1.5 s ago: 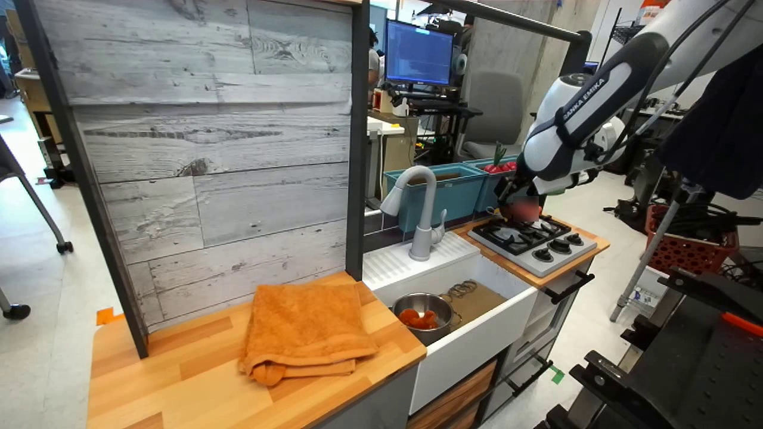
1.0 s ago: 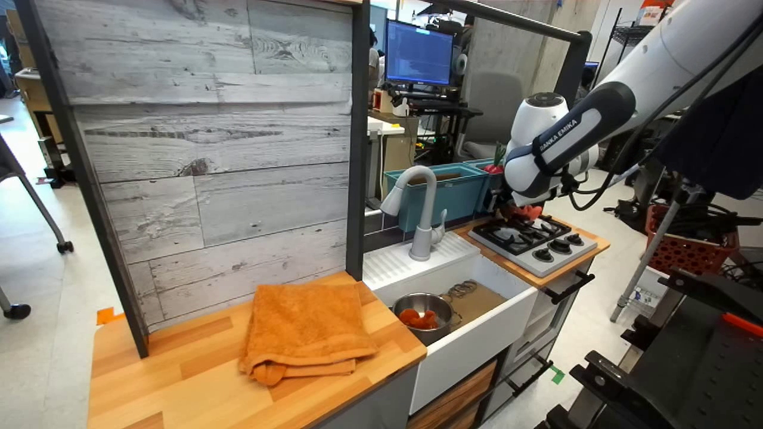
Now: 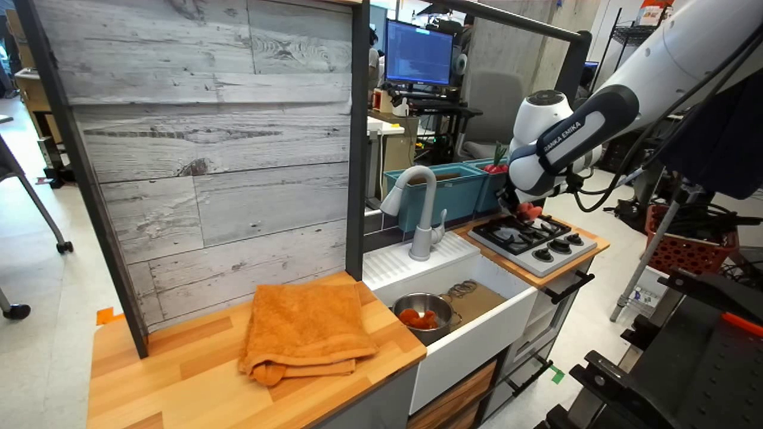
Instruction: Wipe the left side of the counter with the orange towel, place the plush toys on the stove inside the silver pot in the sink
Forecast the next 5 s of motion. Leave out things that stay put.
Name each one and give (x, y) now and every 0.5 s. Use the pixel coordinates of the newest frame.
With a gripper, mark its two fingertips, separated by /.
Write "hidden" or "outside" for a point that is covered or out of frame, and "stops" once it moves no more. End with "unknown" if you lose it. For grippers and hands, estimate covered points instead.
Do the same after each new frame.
brown and white plush toy: (500, 212) (488, 222) (477, 231) (464, 250) (449, 274) (431, 287) (418, 294) (423, 317) stops
gripper: (513, 210)/(512, 210) (496, 210)/(496, 210) (475, 227)/(474, 228) (487, 263)/(486, 263) (484, 293)/(484, 294) (437, 294)/(437, 295) (427, 280)/(425, 291) (429, 279)/(426, 293) (447, 250)/(446, 281) (466, 200)/(456, 214) (483, 220)/(470, 228)

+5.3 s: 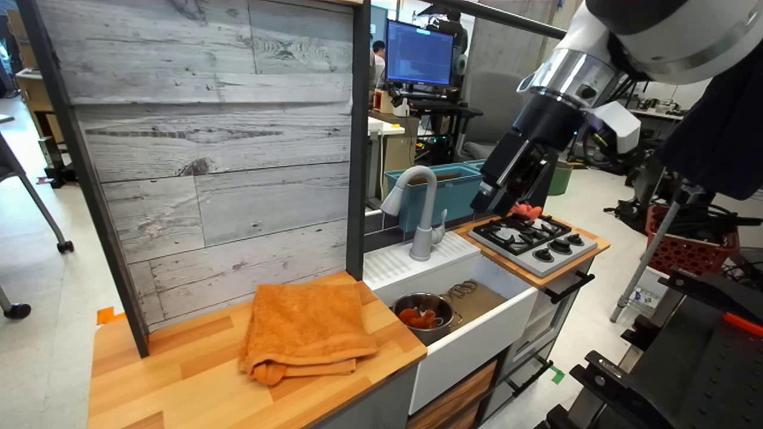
pink plush toy: (525, 211) (525, 211) (525, 211) (525, 211) (525, 211) (525, 211) (525, 211) (525, 211) (525, 211) (518, 212) (507, 214)
gripper: (497, 217)/(477, 214) (495, 218)/(475, 216) (536, 187)/(512, 188) (590, 192)/(561, 189) (578, 191)/(549, 186) (579, 182)/(549, 185) (550, 206)/(522, 207) (550, 206)/(522, 207) (546, 210)/(521, 211) (530, 210)/(522, 210) (521, 215)/(519, 215)

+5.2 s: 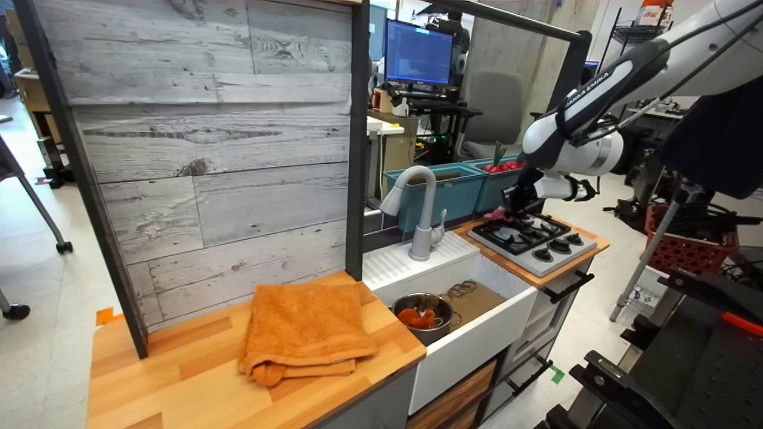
pink plush toy: (500, 214) (475, 232) (440, 277) (406, 328) (392, 310) (429, 249) (453, 288) (460, 296) stops
gripper: (510, 218)/(508, 218) (487, 232)/(486, 233) (458, 274)/(457, 275) (428, 338)/(427, 340) (409, 310)/(408, 312) (446, 247)/(445, 248) (457, 238)/(446, 246) (478, 218)/(456, 235) (508, 183)/(482, 196) (510, 186)/(484, 200) (529, 198)/(503, 212)

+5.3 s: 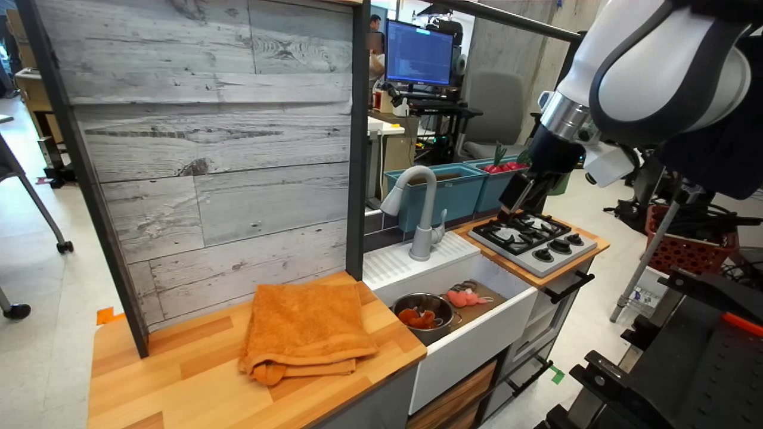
pink plush toy: (465, 298) (465, 298) (468, 298) (472, 298) (475, 294) (457, 287) (421, 281) (411, 279) (419, 288) (420, 310) (419, 309)
gripper: (528, 207)/(503, 221) (523, 212)/(498, 226) (497, 252)/(468, 269) (484, 284)/(457, 301) (474, 290)/(461, 297) (454, 285)/(449, 286) (415, 273)/(411, 275) (405, 273)/(400, 274) (414, 279)/(409, 280) (428, 283)/(410, 288) (454, 256)/(422, 265)

